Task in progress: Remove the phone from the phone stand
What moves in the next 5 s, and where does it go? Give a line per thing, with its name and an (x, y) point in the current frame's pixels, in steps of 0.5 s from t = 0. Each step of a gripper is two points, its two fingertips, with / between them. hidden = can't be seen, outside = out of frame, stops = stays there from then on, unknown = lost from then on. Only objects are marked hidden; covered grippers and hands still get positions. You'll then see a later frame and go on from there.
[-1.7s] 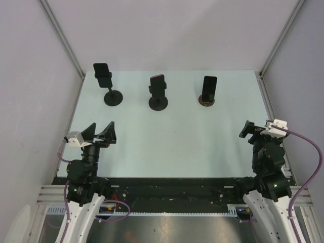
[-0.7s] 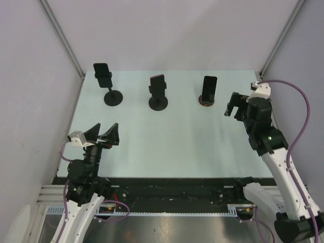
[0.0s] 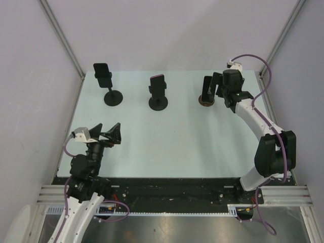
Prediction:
black phone: (209, 89) (209, 89) (209, 89) (209, 89) (210, 87) (215, 88) (236, 117) (242, 139) (239, 143) stops
robot's right gripper: (212, 88)/(230, 91) (205, 74)/(222, 76) (204, 76)/(220, 78) (203, 82)/(218, 84) (203, 82)/(216, 83) (208, 77)/(222, 77) (229, 113)/(244, 112) (233, 132)/(247, 130) (230, 138)/(243, 136) stops

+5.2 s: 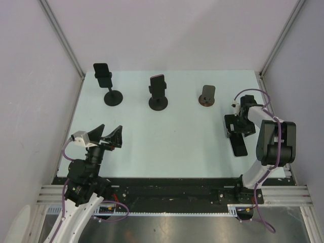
phone with purple edge: (158, 87) (158, 87) (158, 87) (158, 87) (158, 87) (160, 87) (160, 98) (170, 117) (176, 128) stops
black clamp phone stand with round base: (158, 97) (158, 97) (158, 97) (158, 97) (158, 97) (158, 97) (157, 109) (166, 127) (171, 136) stops
robot's left gripper: (104, 124)/(120, 125) (104, 124)/(121, 125) (115, 120)/(132, 121) (138, 92)/(155, 96) (147, 74)/(160, 80) (161, 82)/(162, 82) (160, 93)/(160, 93) (174, 119)/(175, 120) (175, 119)/(179, 122) (166, 106)/(180, 118) (137, 107)/(154, 115)
robot's right gripper: (228, 136)/(244, 135) (230, 113)/(249, 114) (215, 117)/(232, 114) (201, 123)/(215, 115) (201, 126)/(215, 117) (201, 126)/(215, 117) (200, 125)/(214, 116) (193, 124)/(207, 115) (189, 125)/(203, 116) (186, 128)/(200, 118) (171, 129)/(186, 118)

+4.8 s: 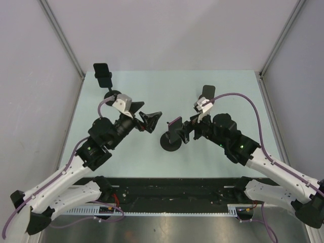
robot's left gripper: (144, 102)/(161, 112) (133, 116)/(150, 124) (133, 119)/(150, 126) (140, 122)/(155, 131) (152, 127)/(164, 141) (160, 126)/(170, 137) (168, 133)/(168, 134) (169, 134)/(170, 136) (169, 136)/(171, 138) (164, 130)/(174, 143) (166, 128)/(175, 138)
robot's right gripper: (175, 129)/(189, 118) (168, 121)/(184, 110) (163, 125)/(179, 115) (164, 126)/(177, 118) (164, 126)/(177, 118) (164, 126)/(177, 118) (165, 125)/(178, 118) (168, 129)/(179, 119) (171, 131)/(180, 120) (171, 128)/(183, 119) (171, 127)/(184, 119)

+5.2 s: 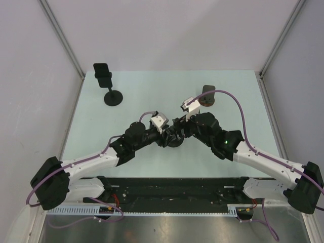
phone with purple edge: (180, 127) (179, 128) (174, 129) (171, 129) (170, 129) (170, 129) (171, 130) (174, 131) (174, 132) (174, 131) (189, 129)
black clamp phone stand with round base: (174, 133) (173, 134) (171, 137) (168, 137) stops
robot's left gripper: (169, 126)/(176, 134) (172, 130)/(174, 133) (168, 131)/(170, 134) (164, 130)/(166, 133) (164, 131)/(166, 134) (164, 132)/(166, 135) (164, 132)/(166, 135) (166, 133)/(167, 136) (163, 133)/(164, 136) (154, 125)/(162, 136) (137, 113)/(151, 125)
robot's right gripper: (171, 127)/(184, 119) (171, 126)/(183, 118) (177, 128)/(184, 120) (175, 131)/(186, 119) (161, 125)/(177, 115) (160, 127)/(177, 119) (162, 127)/(175, 120) (166, 130)/(176, 121) (166, 133)/(175, 124) (164, 132)/(173, 123) (182, 118)/(195, 111)

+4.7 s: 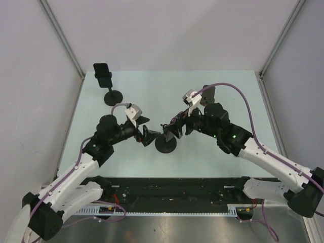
phone with purple edge: (175, 127) (203, 132) (216, 140) (217, 146) (217, 147) (217, 147) (219, 146) (221, 145) stops
robot's left gripper: (149, 120)/(160, 132) (122, 112)/(139, 122) (114, 121)/(132, 127) (115, 121)/(133, 127) (116, 122)/(134, 128) stops
robot's right gripper: (167, 126)/(177, 116) (200, 120)/(214, 116) (209, 136)/(223, 133) (209, 142)/(222, 139) (208, 143)/(223, 140) (209, 143)/(222, 140) (212, 142)/(225, 140) (213, 141)/(226, 139) (214, 141)/(227, 139) (215, 140)/(229, 139) (207, 135)/(222, 131)

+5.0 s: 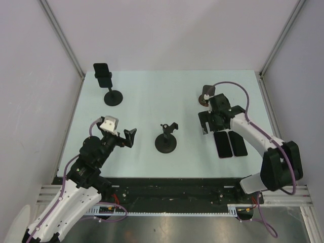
black clamp phone stand with round base: (166, 138) (166, 138) (166, 138) (170, 135) (206, 114) (225, 101) (228, 94) (226, 92) stops
robot's left gripper: (118, 122)/(136, 129) (118, 122)/(136, 129) (118, 122)/(136, 129) (118, 122)/(136, 129) (118, 122)/(136, 129) (116, 122)/(135, 128) (116, 122)/(134, 128) (115, 122)/(133, 127) (115, 122)/(133, 127) (116, 123)/(134, 127) (114, 101)/(133, 102)
robot's right gripper: (204, 132)/(219, 128) (179, 129)/(190, 120) (174, 128)/(179, 124) (179, 123)/(179, 123) (220, 103)/(220, 103) (242, 93)/(242, 93) (242, 83)/(242, 83) (240, 83)/(240, 83) (233, 76)/(247, 77) (237, 70)/(258, 71) (217, 101)/(236, 101)

